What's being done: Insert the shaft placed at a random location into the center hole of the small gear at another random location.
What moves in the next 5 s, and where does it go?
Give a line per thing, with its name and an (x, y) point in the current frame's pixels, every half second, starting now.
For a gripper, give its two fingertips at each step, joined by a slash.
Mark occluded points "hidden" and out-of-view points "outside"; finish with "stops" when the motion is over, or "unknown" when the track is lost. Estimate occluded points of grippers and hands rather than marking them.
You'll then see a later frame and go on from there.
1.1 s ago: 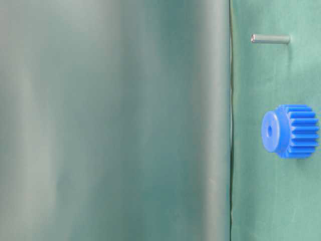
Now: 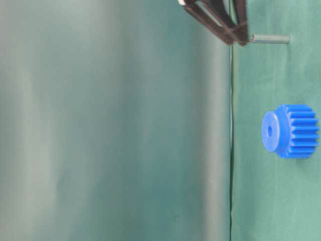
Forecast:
silver metal shaft: (270, 39) (269, 38) (258, 38) (223, 45) (219, 84) (219, 129) (245, 136) (253, 135) (257, 133) (260, 132) (265, 132)
black and white robot gripper: (244, 44)/(229, 43) (251, 45)/(242, 44) (246, 46)/(242, 45) (210, 54)/(206, 54) (203, 93)/(200, 93) (203, 139)/(199, 138) (229, 146)/(225, 146) (238, 145)/(234, 145) (241, 144)/(237, 143) (244, 142)/(240, 142) (249, 143)/(245, 142)

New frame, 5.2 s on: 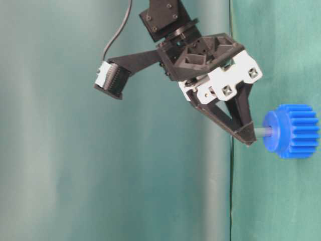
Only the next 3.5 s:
silver metal shaft: (267, 132) (281, 131) stops
black and white robot gripper: (251, 143)/(247, 143) (267, 141)/(263, 140) (271, 142)/(261, 139) (263, 134)/(245, 128) (230, 108)/(216, 105) (198, 82)/(187, 83) (165, 27)/(157, 29) (151, 3)/(146, 4)

